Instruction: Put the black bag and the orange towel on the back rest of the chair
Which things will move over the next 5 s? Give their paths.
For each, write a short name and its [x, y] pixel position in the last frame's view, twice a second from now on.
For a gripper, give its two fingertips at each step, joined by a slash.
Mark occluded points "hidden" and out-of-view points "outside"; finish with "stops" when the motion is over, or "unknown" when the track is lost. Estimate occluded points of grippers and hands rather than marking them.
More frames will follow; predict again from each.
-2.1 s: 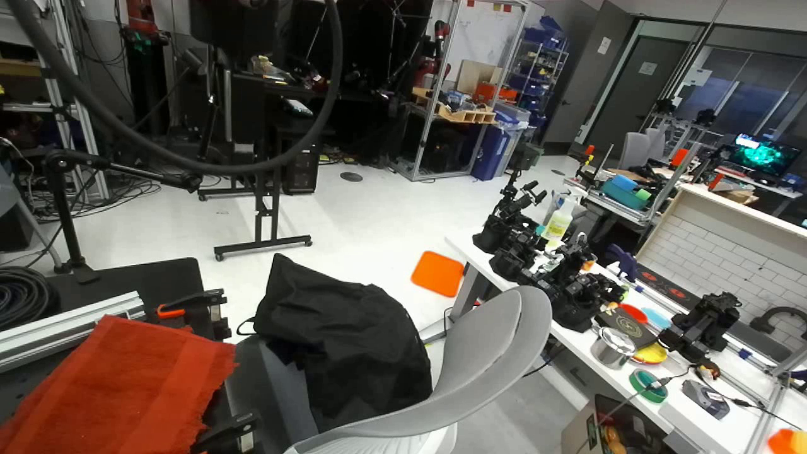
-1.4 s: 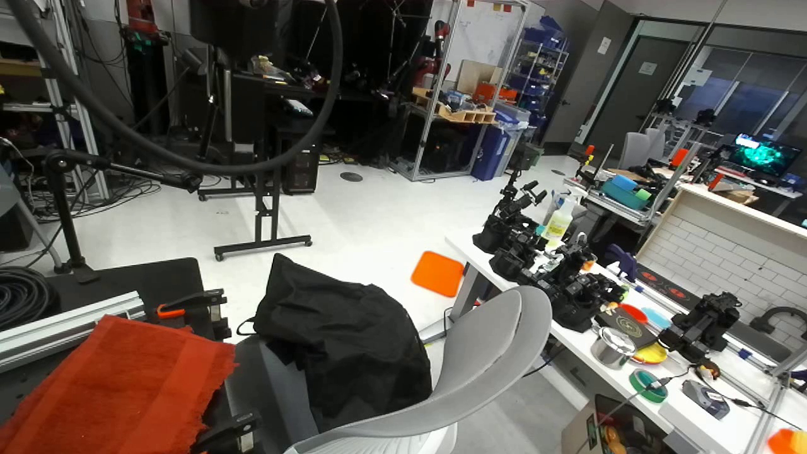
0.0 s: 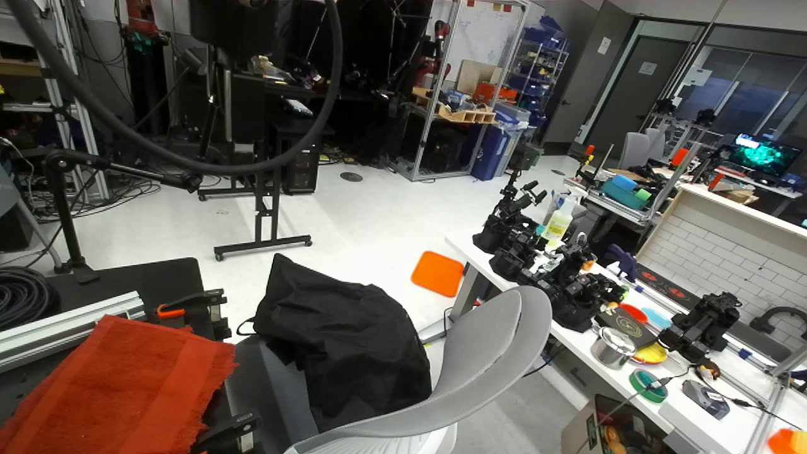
gripper: [241, 171]/[228, 141] [241, 171]/[228, 141] [241, 171]/[228, 141] [241, 171]/[228, 141] [241, 171]/[228, 141] [241, 171]/[228, 141] [241, 171]/[228, 141] [291, 181]/[270, 149] [360, 199]/[342, 165] [335, 243]/[335, 208] [339, 306]/[347, 270]

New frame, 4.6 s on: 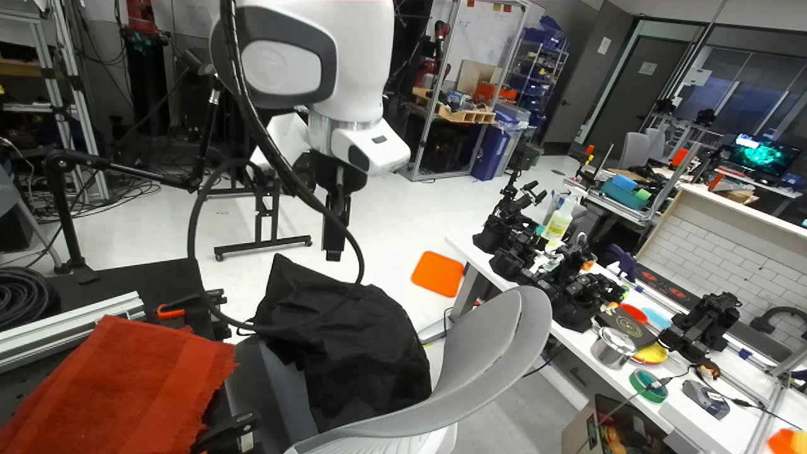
black bag: [343, 338] [343, 338] [343, 338] [343, 338] [343, 338] [343, 339] [346, 339] [350, 338] [355, 331] [377, 306] [423, 260]
gripper: [334, 257]/[337, 222] [341, 311]/[349, 275] [334, 302]/[343, 272] [320, 331]/[328, 303] [326, 343]/[332, 316] [322, 362]/[329, 334] [338, 361]/[341, 347] [372, 358]/[372, 357] [389, 333]/[389, 332] [421, 249]/[421, 248] [477, 153]/[477, 152]

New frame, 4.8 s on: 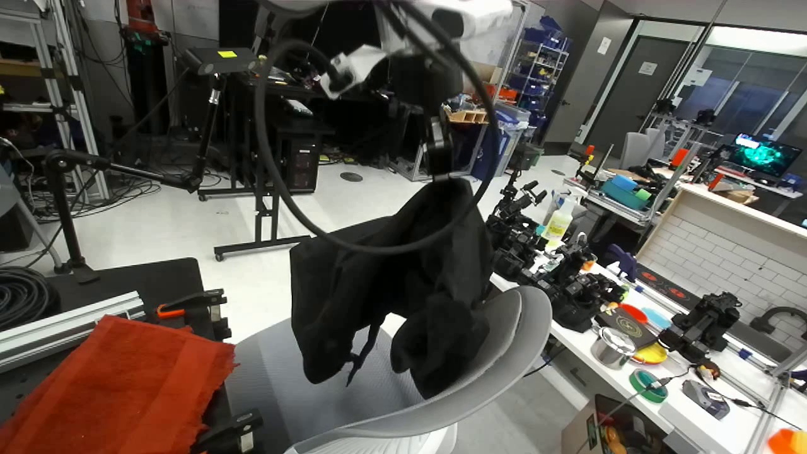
black bag: [398, 284] [497, 248] [609, 248] [545, 309] [506, 341] [483, 351] [472, 354] stops
gripper: [445, 195]/[445, 193] [579, 74]/[578, 72] [763, 17]/[759, 16] [609, 175]/[607, 173] [574, 251]/[573, 249] [544, 320]/[543, 318] [526, 354]/[525, 352] [559, 310]/[543, 286] [532, 204]/[502, 175] [418, 227]/[400, 193] [336, 239]/[323, 205]

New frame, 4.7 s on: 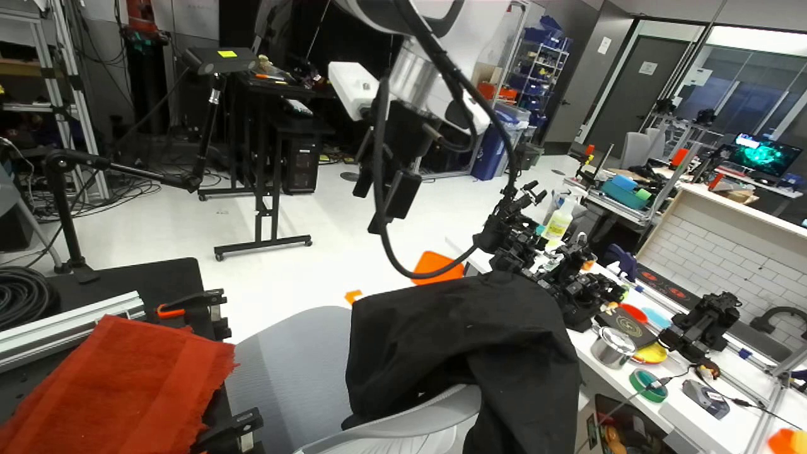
gripper: [376, 232]/[360, 199] [296, 258]/[283, 224] [219, 300]/[205, 266] [231, 304]/[216, 269] [219, 323]/[209, 284] [218, 368]/[214, 323] [238, 374]/[232, 330] [236, 360]/[230, 319] [244, 355]/[236, 316] [246, 351]/[236, 315] [225, 353]/[217, 317]

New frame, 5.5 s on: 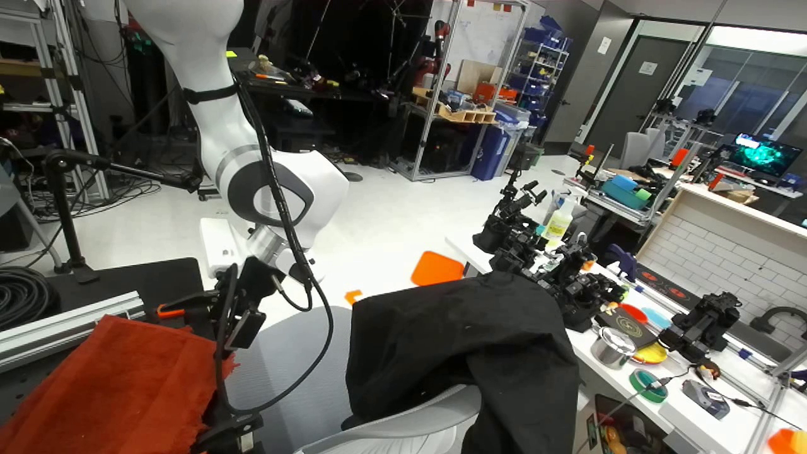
orange towel: [124, 393] [124, 393] [124, 394] [124, 394] [124, 394] [125, 394] [155, 377] [215, 327] [290, 275] [369, 232] [448, 189]
gripper: [221, 356]/[213, 321] [212, 365]/[206, 329] [210, 368]/[204, 331] [210, 371]/[205, 337] [210, 368]/[206, 345] [213, 361]/[212, 357] [251, 331]/[250, 328] [306, 252]/[305, 249] [384, 154]/[382, 153] [456, 105]/[453, 103] [544, 89]/[540, 87]

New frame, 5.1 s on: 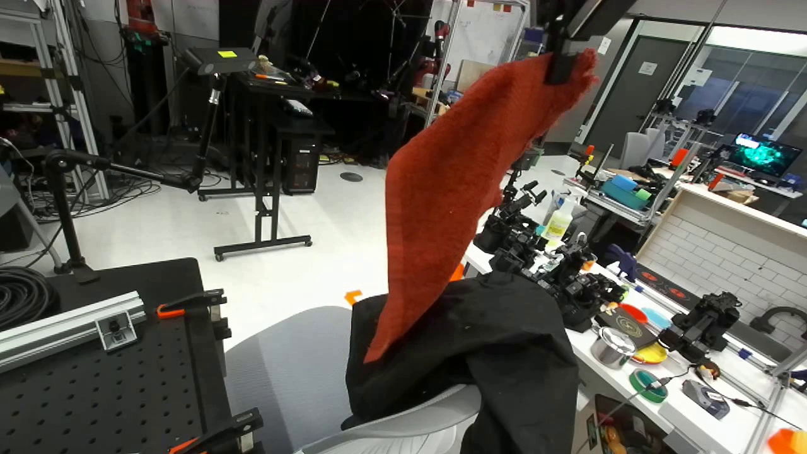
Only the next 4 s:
orange towel: [459, 183] [464, 248] [468, 313] [490, 329] [501, 338] [496, 358] [492, 371] stops
gripper: [559, 82]/[555, 80] [560, 169]/[555, 165] [552, 279]/[548, 274] [621, 309]/[616, 302] [637, 372]/[632, 363] [637, 368]/[613, 331] [637, 224]/[588, 185] [511, 144]/[478, 121] [456, 126]/[426, 106]

